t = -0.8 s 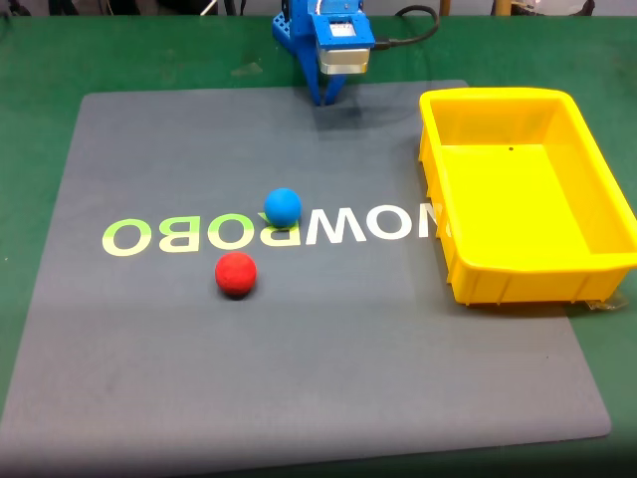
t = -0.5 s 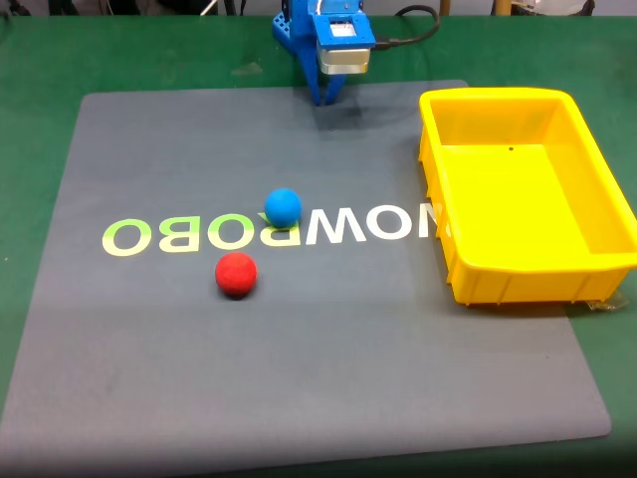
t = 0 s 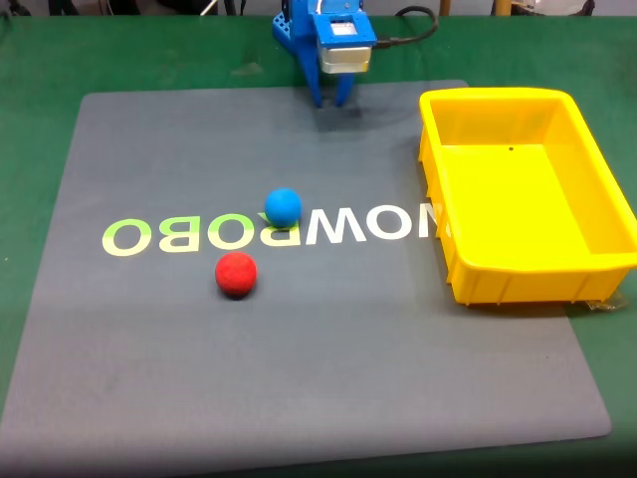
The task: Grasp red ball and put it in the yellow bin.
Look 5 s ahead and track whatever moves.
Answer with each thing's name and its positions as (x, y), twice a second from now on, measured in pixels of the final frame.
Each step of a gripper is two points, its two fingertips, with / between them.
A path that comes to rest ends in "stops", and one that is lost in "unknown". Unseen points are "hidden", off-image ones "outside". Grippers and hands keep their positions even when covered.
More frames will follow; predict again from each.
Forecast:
red ball: (236, 273) (236, 273) (236, 273) (236, 273) (236, 273) (236, 273) (235, 262) (234, 251) (270, 223) (454, 130) (535, 104)
blue gripper: (320, 107)/(338, 106) outside (214, 159)/(290, 167) (203, 214)/(278, 225) (194, 250)/(271, 260) (197, 277)/(271, 285) (203, 271)/(264, 278) (208, 265)/(258, 272) (250, 242)/(290, 248) (435, 155)/(477, 151) (521, 130)/(555, 122)

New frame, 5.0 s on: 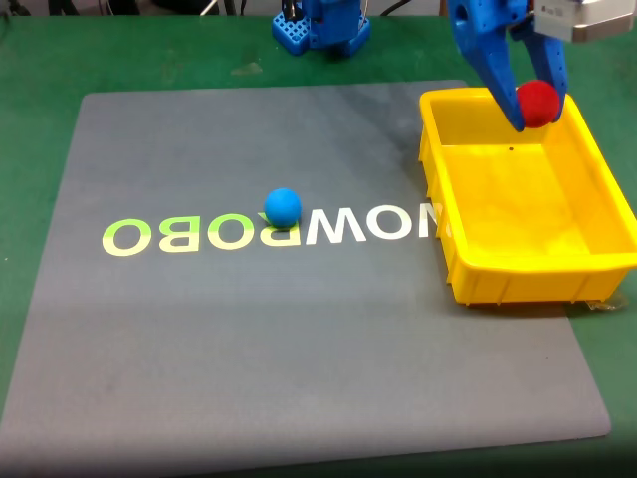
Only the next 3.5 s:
red ball: (535, 104) (547, 97) (536, 197) (544, 201) (551, 206) stops
blue gripper: (521, 130)/(555, 122) (530, 123)/(571, 111) (514, 96)/(591, 65) (441, 99)/(495, 79) (369, 103)/(398, 93) (311, 106)/(321, 105) stops

